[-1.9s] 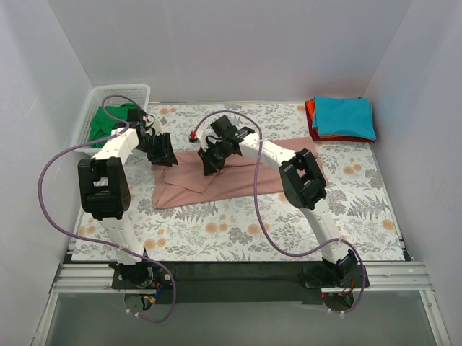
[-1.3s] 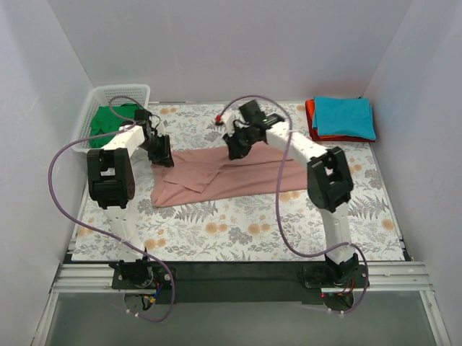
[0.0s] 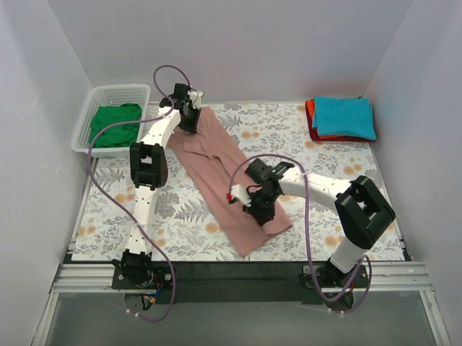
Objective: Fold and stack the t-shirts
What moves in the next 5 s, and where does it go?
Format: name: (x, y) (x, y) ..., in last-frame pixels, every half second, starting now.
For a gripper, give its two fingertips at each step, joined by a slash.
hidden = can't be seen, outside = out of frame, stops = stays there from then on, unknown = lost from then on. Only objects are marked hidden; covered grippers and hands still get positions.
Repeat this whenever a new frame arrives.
pink printed t-shirt: (227, 180) (211, 184) (211, 184) (215, 182) (220, 181) (223, 179) (224, 177) (226, 174) (226, 170) stops
robot's left gripper: (193, 132)/(197, 132) (194, 124)/(197, 125) (199, 147)/(200, 147) (229, 142)/(231, 143) (203, 119)/(209, 119) (206, 160)/(211, 160) (208, 153)/(213, 152) (210, 147)/(214, 146) (210, 142)/(216, 140) (187, 108)/(204, 111) (185, 172)/(197, 189)
robot's right gripper: (261, 223)/(261, 223) (244, 208)/(244, 208) (239, 218)/(239, 218) (253, 191)/(254, 190) (244, 151)/(247, 149) (239, 156)/(242, 155) (242, 144)/(245, 143) (242, 138)/(245, 137) (240, 135)/(247, 133) (248, 108)/(263, 96) (252, 203)/(256, 182)

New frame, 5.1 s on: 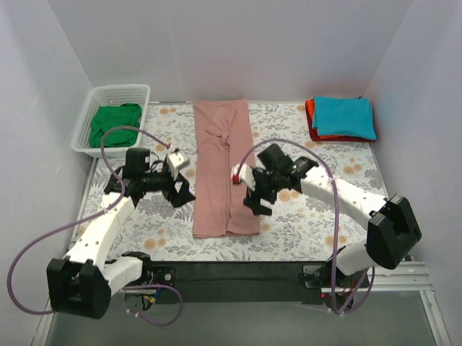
pink printed t-shirt: (226, 169) (226, 169) (226, 169) (226, 170) (226, 169) (226, 164) (226, 155) (227, 149) stops
robot's left gripper: (186, 180)/(197, 197) (197, 223)/(199, 239) (200, 227)/(200, 243) (203, 232)/(203, 234) (201, 231)/(201, 233) (200, 200)/(201, 202) (203, 162)/(203, 164) (198, 140)/(204, 151) (197, 165)/(202, 176) (201, 183)/(204, 193) (202, 164)/(203, 166)
robot's right gripper: (254, 212)/(256, 192) (253, 235)/(251, 221) (252, 237)/(251, 229) (249, 231)/(249, 231) (253, 237)/(253, 237) (253, 204)/(253, 204) (249, 165)/(249, 165) (249, 157)/(250, 137) (250, 174)/(250, 165) (249, 191)/(248, 184) (249, 172)/(249, 172)

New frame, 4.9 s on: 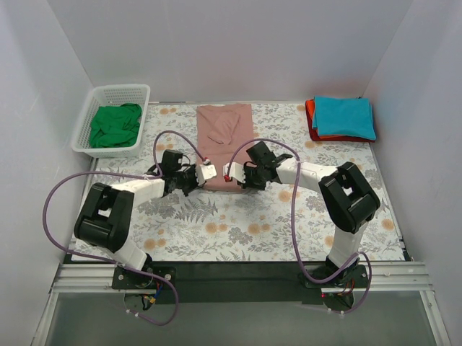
pink printed t-shirt: (227, 149) (225, 143) (225, 174) (224, 183) (224, 181) (227, 208) (228, 219) (228, 219) (228, 219) (228, 215) (227, 213)
robot's left gripper: (202, 184)/(203, 186) (202, 173)/(202, 175) (200, 225)/(200, 227) (196, 181)/(196, 183) (199, 177)/(200, 178) (199, 214)/(200, 222) (217, 200)/(217, 213) (228, 203)/(229, 215) (230, 211)/(230, 213) (230, 190)/(231, 192) (228, 185)/(228, 187)
robot's right gripper: (249, 186)/(249, 186) (252, 169)/(252, 169) (259, 221)/(259, 221) (250, 184)/(250, 184) (246, 173)/(246, 173) (252, 218)/(252, 212) (233, 183)/(233, 182) (226, 196)/(226, 196) (227, 202)/(227, 202) stops

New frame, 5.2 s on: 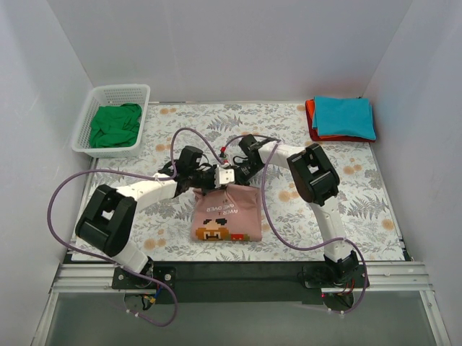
pink printed t-shirt: (227, 213) (227, 213) (227, 213) (227, 213) (228, 212) (229, 209) (232, 199) (232, 194) (232, 193) (231, 189) (230, 181)
robot's left gripper: (227, 186)/(227, 188) (229, 177)/(229, 186) (203, 166)/(208, 174) (195, 187)/(203, 189) (199, 185)/(203, 186) (200, 181)/(201, 181) (201, 176)/(202, 176) (190, 170)/(197, 170) (199, 202)/(203, 200) (200, 193)/(201, 192) (203, 176)/(205, 176)
robot's right gripper: (226, 201)/(228, 200) (244, 163)/(250, 158) (256, 178)/(262, 175) (254, 184)/(260, 182) (255, 187)/(255, 187) (265, 187)/(265, 187) (265, 177)/(265, 177) (265, 165)/(272, 163) (262, 205)/(267, 204) (264, 198)/(264, 198) (256, 172)/(256, 172)

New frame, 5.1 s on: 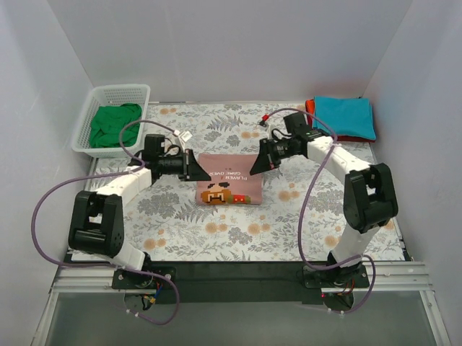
robot's left gripper: (211, 179)/(212, 178) (220, 202)/(221, 201) (211, 205)/(212, 204) (222, 173)/(223, 172) (209, 172)/(210, 170) (211, 156)/(212, 154) (205, 141)/(210, 138) (246, 173)/(252, 182) (260, 199)/(261, 207) (262, 197)/(262, 199) (267, 193)/(267, 195)
robot's right gripper: (249, 173)/(249, 173) (235, 208)/(235, 208) (249, 207)/(249, 207) (232, 168)/(232, 168) (236, 175)/(236, 175) (241, 161)/(241, 161) (245, 144)/(248, 145) (271, 154)/(278, 156) (278, 176)/(286, 184) (275, 179)/(283, 188) (262, 176)/(267, 184)

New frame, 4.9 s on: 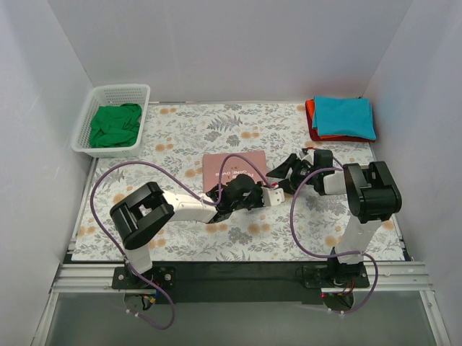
pink printed t-shirt: (235, 177) (236, 177) (238, 176) (252, 157) (281, 133) (305, 116) (318, 101) (321, 102) (332, 104) (338, 113) (341, 115)
robot's left gripper: (266, 192)/(267, 194) (267, 192)/(268, 193) (267, 191)/(268, 193) (240, 162)/(250, 176) (225, 177)/(241, 192) (220, 182)/(237, 198) (218, 184)/(235, 200) (218, 184)/(235, 200) (217, 183)/(235, 200) (218, 183)/(235, 199) (217, 178)/(235, 193)
robot's right gripper: (267, 175)/(272, 185) (255, 174)/(259, 181) (254, 174)/(254, 174) (268, 146)/(268, 146) (303, 112)/(303, 112) (314, 103)/(314, 103) (320, 89)/(320, 89) (331, 88)/(331, 88) (345, 92)/(345, 92) (357, 100)/(357, 100) (355, 99)/(376, 92)

